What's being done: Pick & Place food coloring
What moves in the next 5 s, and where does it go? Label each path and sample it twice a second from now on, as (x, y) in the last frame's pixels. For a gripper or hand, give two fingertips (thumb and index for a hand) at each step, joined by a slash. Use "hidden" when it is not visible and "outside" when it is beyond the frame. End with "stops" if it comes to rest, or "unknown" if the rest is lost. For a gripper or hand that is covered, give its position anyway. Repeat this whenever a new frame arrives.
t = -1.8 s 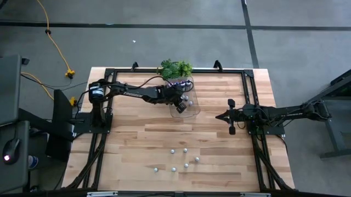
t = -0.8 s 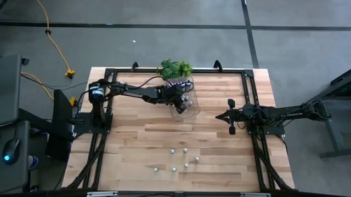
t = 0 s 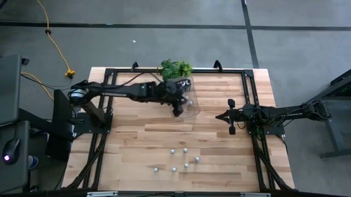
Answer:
left gripper: (185, 102)/(184, 94) (177, 138)/(180, 130) (181, 162)/(186, 155) (191, 166)/(195, 159) (197, 162)/(200, 155) (198, 161)/(201, 154) (199, 160)/(202, 153) (198, 161)/(201, 154) (197, 163)/(200, 156) stops

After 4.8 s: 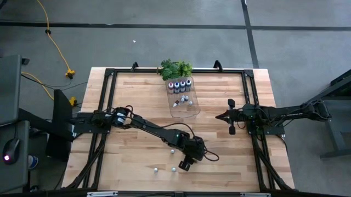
left gripper: (196, 163)/(199, 157) (196, 161)/(198, 158) (201, 159)/(203, 156) (201, 134)/(202, 131) (198, 111)/(198, 108) (195, 108)/(195, 104) (191, 104)/(191, 101) (189, 103)/(188, 99) (187, 104)/(187, 101) stops

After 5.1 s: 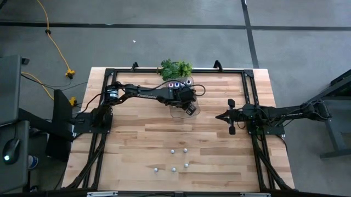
left gripper: (186, 106)/(186, 102) (188, 105)/(186, 98) (188, 102)/(187, 94) (178, 110)/(178, 103) (164, 133)/(165, 127) (165, 149)/(167, 143) (169, 156)/(172, 150) (171, 156)/(174, 149) (173, 155)/(175, 149) (174, 154)/(176, 149) (176, 149)/(177, 146)

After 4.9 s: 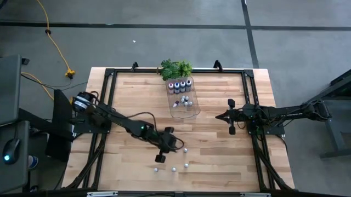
small white-capped food coloring bottle: (175, 150) (176, 124) (175, 105) hidden hidden hidden hidden hidden hidden hidden hidden
left gripper: (175, 153)/(177, 149) (177, 126)/(178, 123) (177, 106)/(176, 103) (179, 105)/(178, 102) (181, 105)/(180, 101) (183, 104)/(183, 101) (183, 104)/(182, 101) (183, 106)/(182, 102) stops
human hand: outside outside outside outside outside (331, 164)/(327, 160) (322, 121)/(319, 119) (312, 102)/(307, 100) (313, 76)/(308, 75) (308, 41)/(304, 38) outside

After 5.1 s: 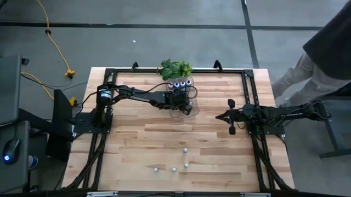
left gripper: (183, 108)/(182, 101) (185, 105)/(183, 98) (185, 102)/(184, 94) (184, 130)/(185, 122) (176, 145)/(179, 137) (177, 154)/(181, 146) (183, 154)/(186, 146) (184, 154)/(188, 147) (184, 154)/(187, 148) (184, 153)/(186, 148) (186, 151)/(188, 147)

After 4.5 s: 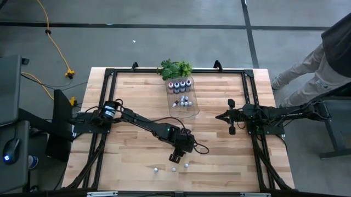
left gripper: (184, 153)/(186, 148) (186, 151)/(188, 147) (189, 149)/(190, 145) (190, 144)/(191, 140) (189, 126)/(189, 123) (188, 109)/(188, 105) (187, 102)/(186, 99) (185, 105)/(184, 102) (182, 109)/(182, 106) (180, 110)/(180, 106) (179, 110)/(179, 107)

